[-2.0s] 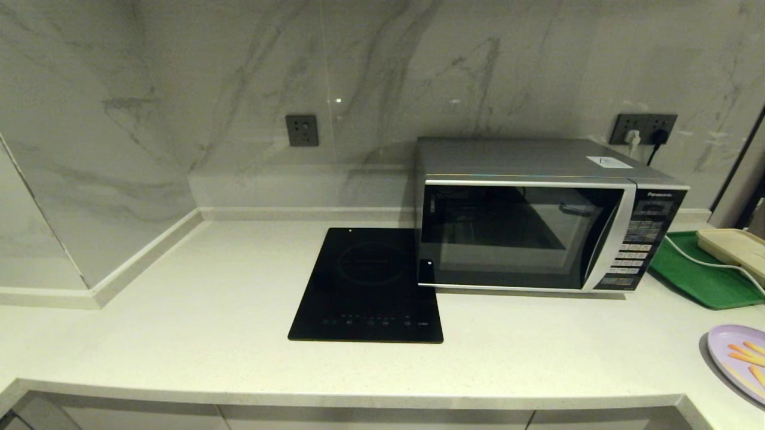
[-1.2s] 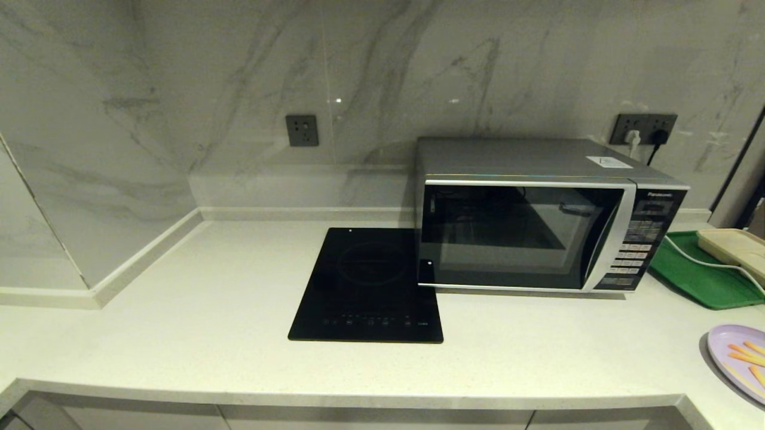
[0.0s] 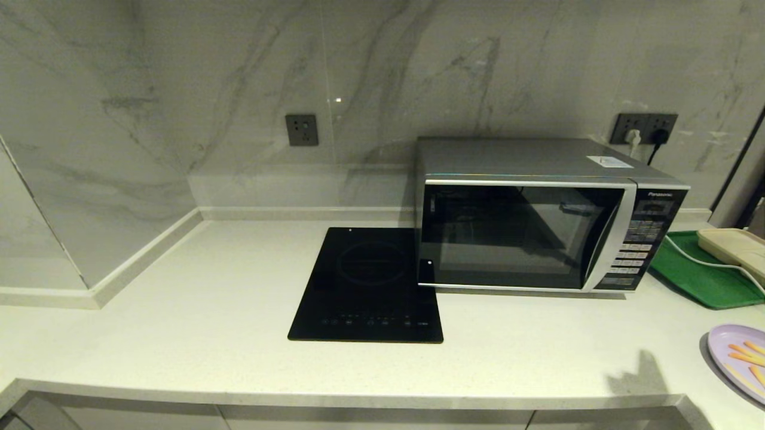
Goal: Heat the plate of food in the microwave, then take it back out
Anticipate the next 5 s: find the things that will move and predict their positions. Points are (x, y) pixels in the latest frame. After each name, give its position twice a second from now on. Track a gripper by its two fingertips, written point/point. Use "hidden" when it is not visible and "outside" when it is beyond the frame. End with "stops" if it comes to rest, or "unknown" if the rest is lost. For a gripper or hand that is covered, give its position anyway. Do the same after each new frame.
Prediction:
silver-framed microwave door: (521, 234) (521, 234) (521, 234) (521, 234) (521, 234) (521, 234) (521, 234) (521, 234) (532, 240) stops
robot's right gripper: outside (687, 164)/(690, 163) (608, 233)/(636, 232) (580, 248)/(630, 250) (579, 239)/(631, 246) (587, 233)/(640, 243) (598, 234)/(651, 247) (607, 237)/(662, 253) (621, 243)/(680, 262) (588, 246)/(649, 261) (561, 226)/(603, 231)

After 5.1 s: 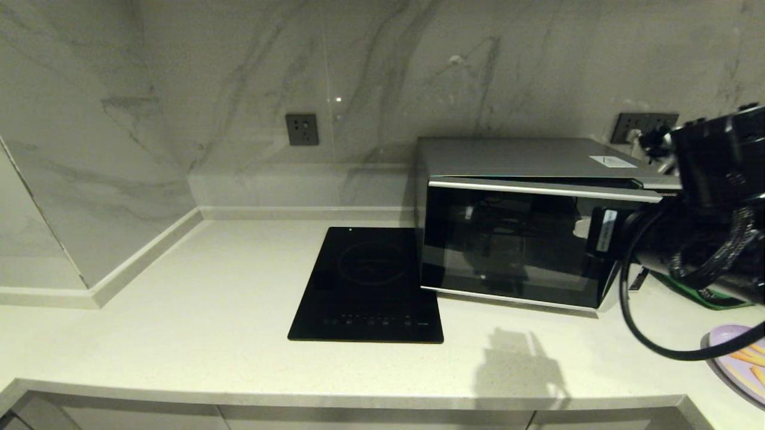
silver-framed microwave door: (534, 244) (534, 244) (534, 244) (534, 244) (534, 244) (534, 244) (545, 257) (553, 276) (549, 294) (535, 304) (514, 311)
robot's right gripper: (568, 219)/(607, 224) (635, 151)/(637, 152) (609, 154)/(610, 156) (613, 162)/(614, 163) (620, 172)/(621, 173) (621, 182)/(622, 184) (634, 189)/(635, 190) (706, 227)/(707, 228) (689, 301)/(690, 302) (626, 319)/(627, 320) (597, 343)/(598, 343)

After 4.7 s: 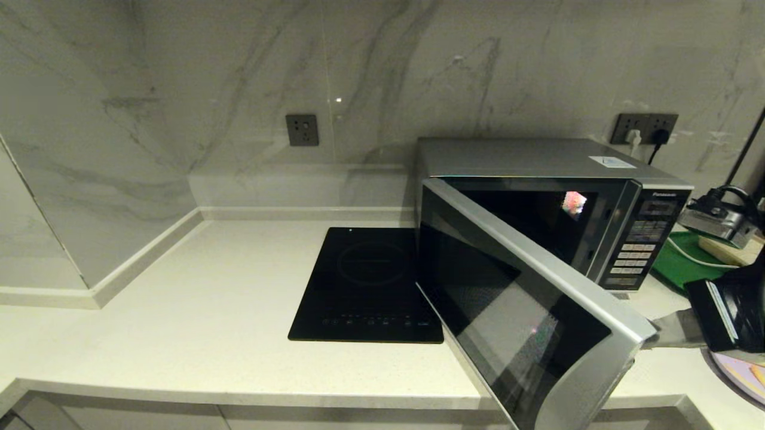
silver-framed microwave door: (527, 307) (503, 314) (479, 319) (453, 321) (432, 321) stops
robot's right gripper: (611, 329)/(612, 329) (588, 360)/(589, 360) (535, 357)/(536, 356) (484, 356)/(485, 355) (478, 363)/(479, 362) (479, 365)/(480, 364) (581, 270)/(582, 271) outside outside outside outside

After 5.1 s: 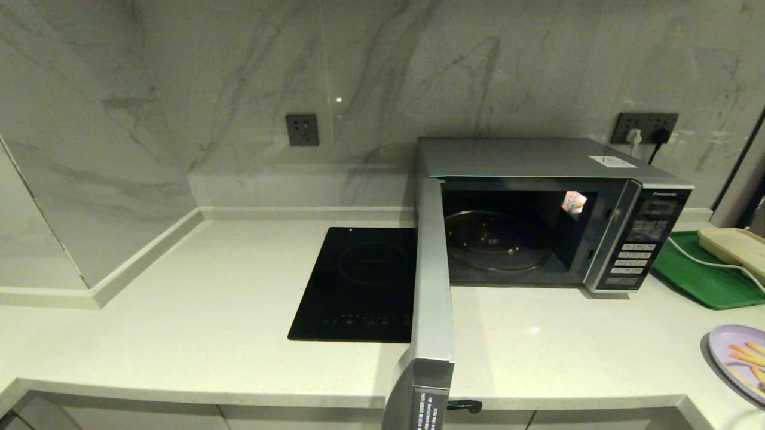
purple plate of fries: (763, 365) (763, 365) (763, 365) (764, 364) (764, 364) (763, 364) (755, 364) (748, 364) (700, 337) (643, 307) (586, 277)
robot's right gripper: outside outside outside outside outside outside outside outside outside (697, 323)/(698, 325) (625, 292)/(626, 293)

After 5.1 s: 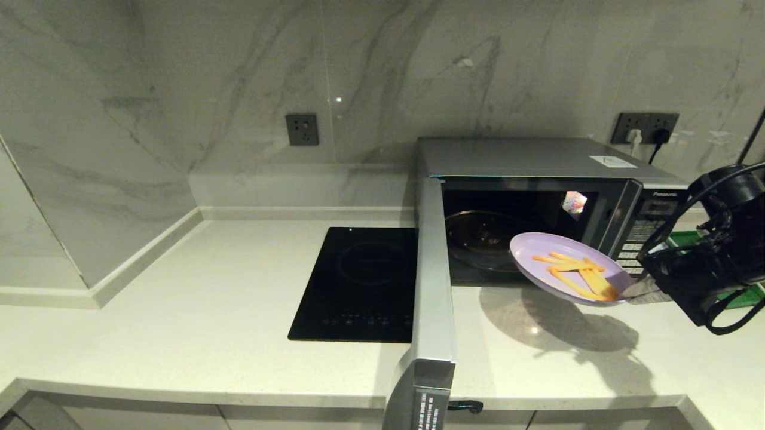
purple plate of fries: (571, 269) (541, 264) (512, 256) (504, 240) (498, 239) stops
robot's right gripper: (615, 289)/(616, 290) (575, 278)/(576, 279) (545, 268)/(546, 269) (533, 251)/(534, 252) (525, 251)/(526, 252) (522, 251)/(523, 252) (522, 254)/(522, 255) (519, 247)/(530, 261) (515, 232)/(536, 258) (527, 259)/(556, 292) (575, 265)/(591, 280)

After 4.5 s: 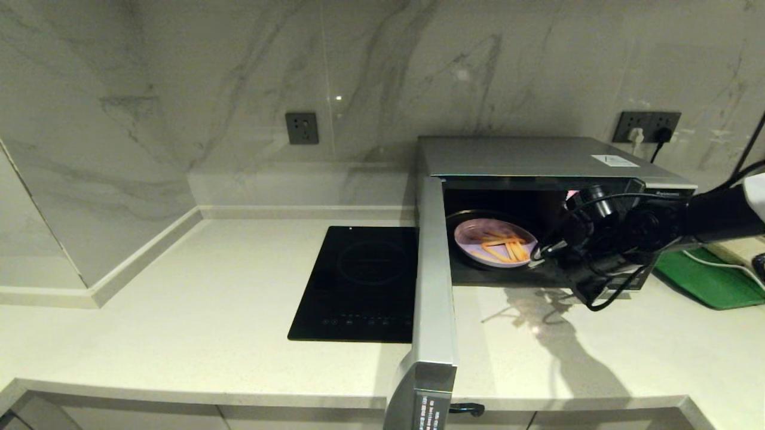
silver-framed microwave door: (430, 321) (430, 321) (430, 321) (430, 321) (430, 321) (432, 321) (437, 321) (441, 321) (490, 315) (532, 301) (545, 277)
robot's right gripper: (526, 258)/(554, 291) (571, 261)/(591, 281) (619, 235)/(621, 236) (572, 291)/(574, 291) (408, 351)/(411, 349) (340, 402)/(343, 400) (354, 341)/(356, 340) (378, 322)/(380, 321) (436, 306)/(438, 305) (544, 293)/(546, 293) (599, 274)/(601, 275)

